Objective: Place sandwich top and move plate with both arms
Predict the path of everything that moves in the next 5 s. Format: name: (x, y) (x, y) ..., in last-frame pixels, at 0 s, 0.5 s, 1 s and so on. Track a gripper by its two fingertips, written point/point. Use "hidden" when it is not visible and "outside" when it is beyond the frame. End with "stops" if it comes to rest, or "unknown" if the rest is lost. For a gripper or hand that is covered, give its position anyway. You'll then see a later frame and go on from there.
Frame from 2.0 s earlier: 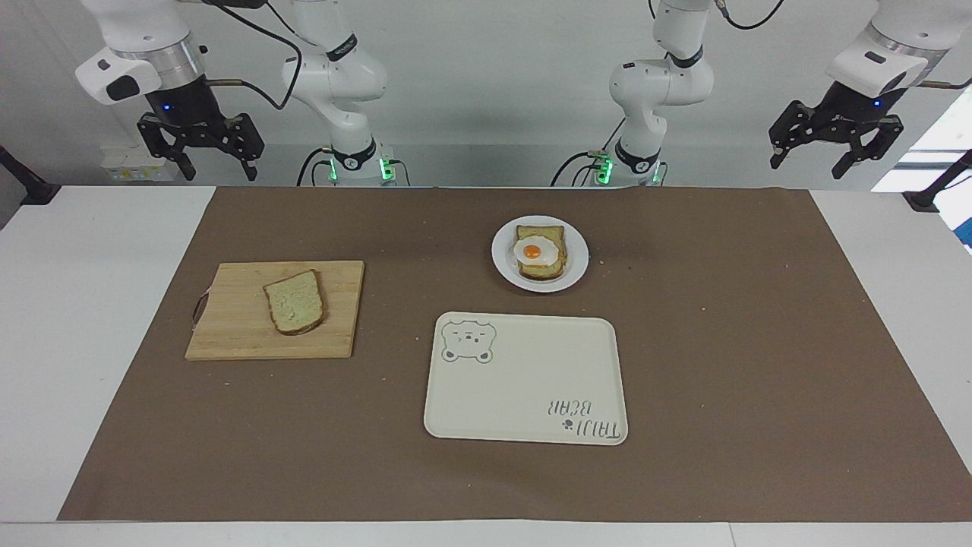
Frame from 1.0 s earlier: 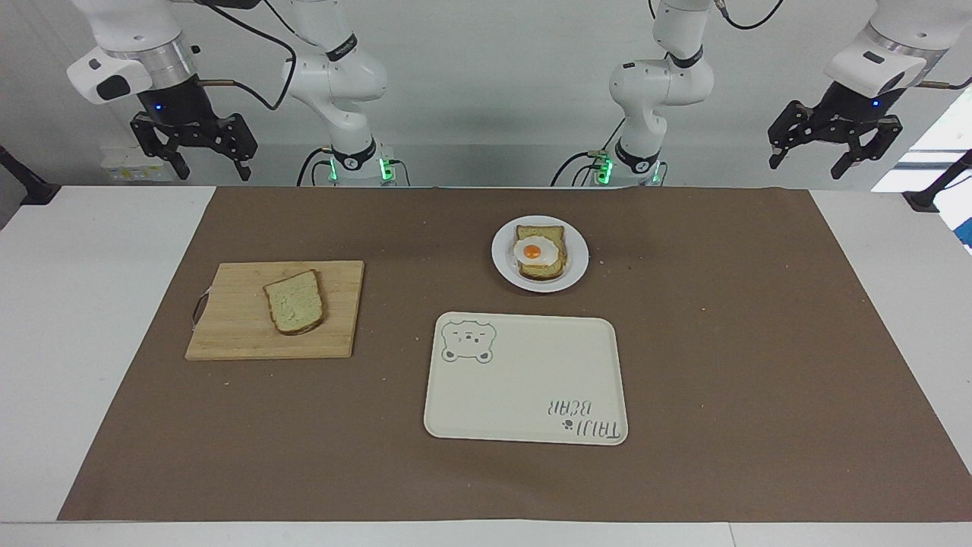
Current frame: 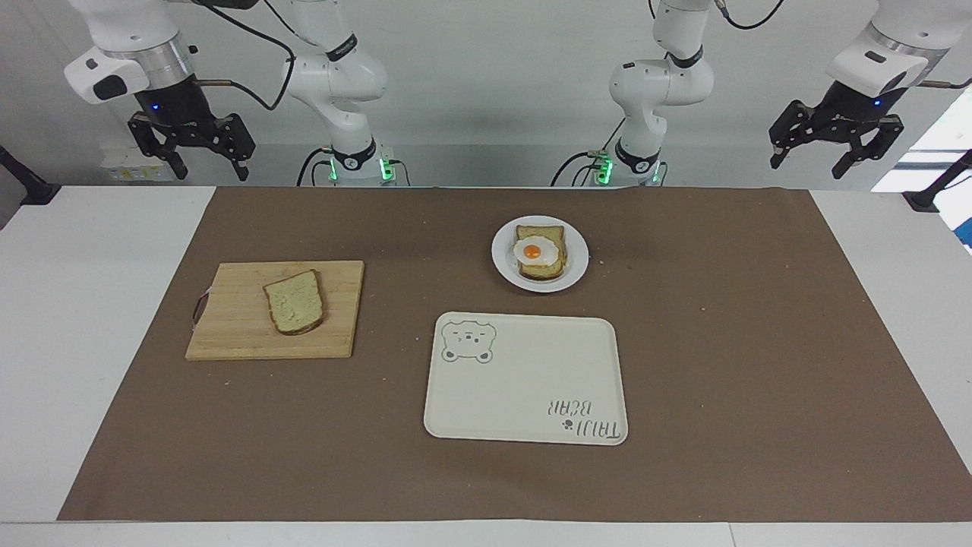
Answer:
robot's right gripper: (180, 174)/(236, 176) (180, 174)/(237, 176) (183, 175)/(240, 177) (182, 187)/(239, 189) (188, 210)/(244, 211) (188, 230)/(244, 231) (190, 249)/(246, 248) (204, 297)/(256, 276) (211, 316)/(258, 292) (238, 330)/(281, 306) (252, 334)/(293, 311)

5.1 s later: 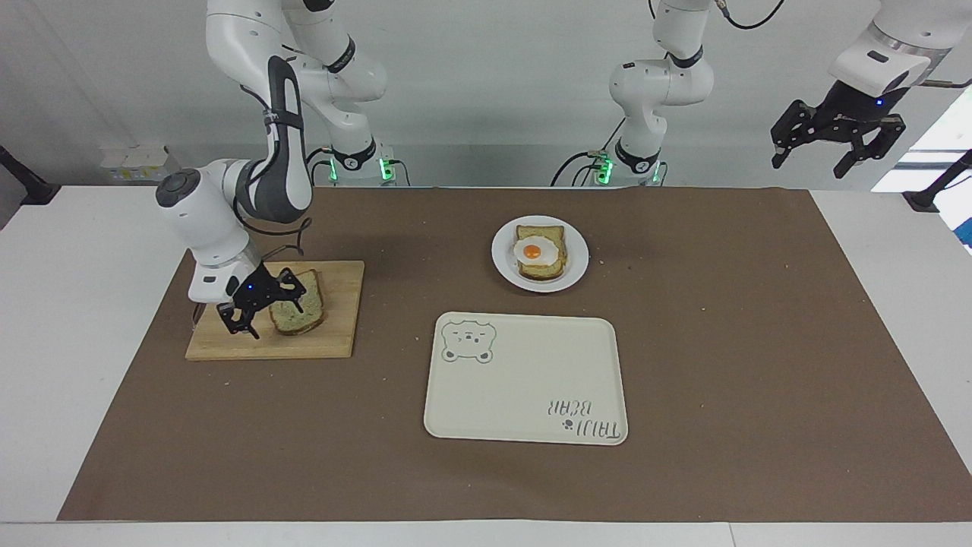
plain bread slice: (295, 302) (295, 302) (295, 302) (295, 302) (295, 302) (295, 303) (296, 304) (302, 291) (311, 269) (339, 245) (382, 234)
robot's right gripper: (257, 335)/(298, 311) (262, 335)/(301, 312) (260, 336)/(299, 313) (265, 335)/(298, 316) (281, 328)/(284, 326) (282, 327)/(284, 326) (280, 324)/(282, 322) (279, 305)/(281, 303) (290, 276)/(292, 275) (316, 251)/(318, 250) (369, 236)/(371, 235)

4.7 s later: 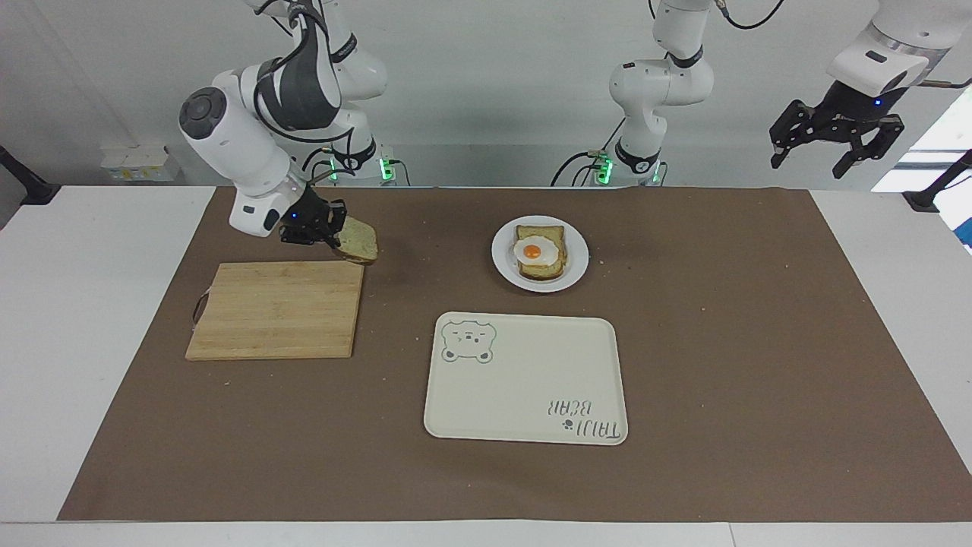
plain bread slice: (352, 239) (395, 232) (409, 229) (475, 221) (529, 211) (553, 216) (559, 228) (550, 241) stops
robot's left gripper: (778, 165)/(836, 173) (777, 165)/(835, 173) (777, 165)/(835, 173) (777, 165)/(835, 173) (777, 165)/(835, 173) (777, 165)/(835, 173) (777, 165)/(835, 173) (777, 165)/(835, 173) (777, 165)/(835, 173) (760, 173)/(813, 184) (697, 182)/(737, 199)
robot's right gripper: (332, 245)/(334, 244) (377, 233)/(379, 232) (417, 222)/(419, 221) (481, 223)/(483, 223) (516, 205)/(518, 204) (544, 222)/(545, 222) (534, 240)/(536, 239) (522, 251)/(534, 247) (482, 275)/(519, 261) (421, 305)/(463, 295) (382, 298)/(427, 290)

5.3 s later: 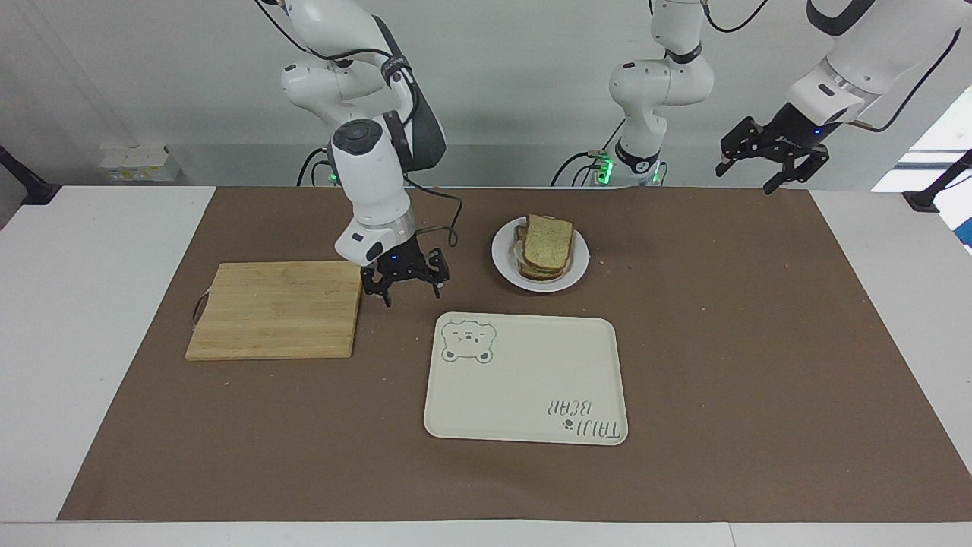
plain bread slice: (548, 243) (548, 243) (548, 243) (548, 243) (548, 241) (547, 235) (548, 243) (551, 265) (549, 310) (535, 345) (539, 348)
white plate with egg toast: (539, 254) (539, 254) (539, 254) (539, 254) (539, 253) (540, 250) (541, 261) (544, 285) (543, 331) (530, 368) (532, 369)
robot's left gripper: (665, 205)/(696, 221) (624, 231)/(641, 246) (598, 240)/(607, 253) (583, 249)/(590, 260) (576, 248)/(581, 256) (575, 249)/(576, 250) (578, 254)/(578, 255) (584, 276)/(585, 277) (580, 330)/(581, 330) (571, 349)/(573, 350) (592, 337)/(610, 350)
robot's right gripper: (373, 285)/(417, 279) (335, 262)/(382, 257) (289, 237)/(340, 233) (246, 204)/(301, 202) (242, 205)/(297, 203) (222, 199)/(279, 196) (216, 190)/(272, 189) (222, 190)/(278, 187) stops

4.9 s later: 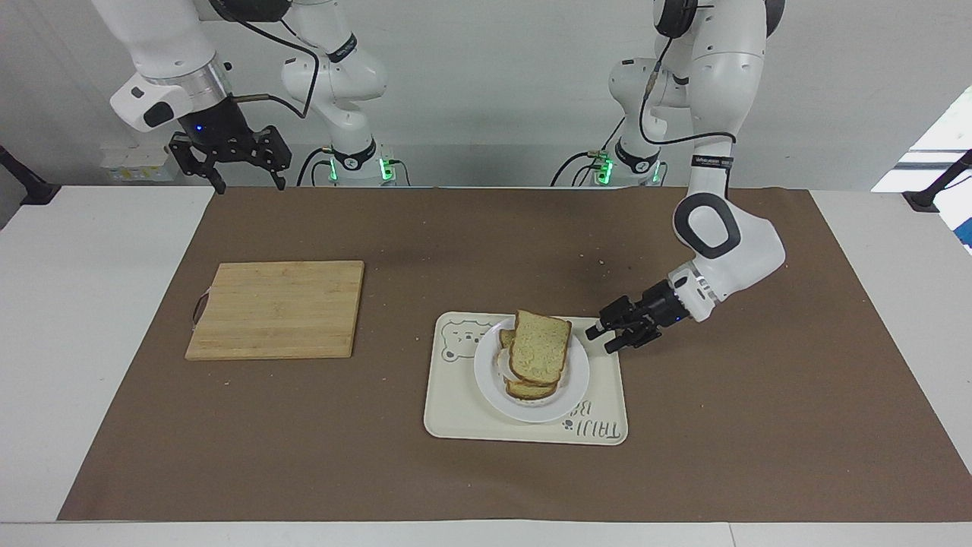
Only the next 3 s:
robot's left gripper: (587, 341)/(603, 352) (652, 301)/(690, 319) (760, 215)/(816, 232) (782, 188)/(844, 200) (775, 181)/(837, 194) (790, 171)/(852, 182) (784, 163)/(844, 172)

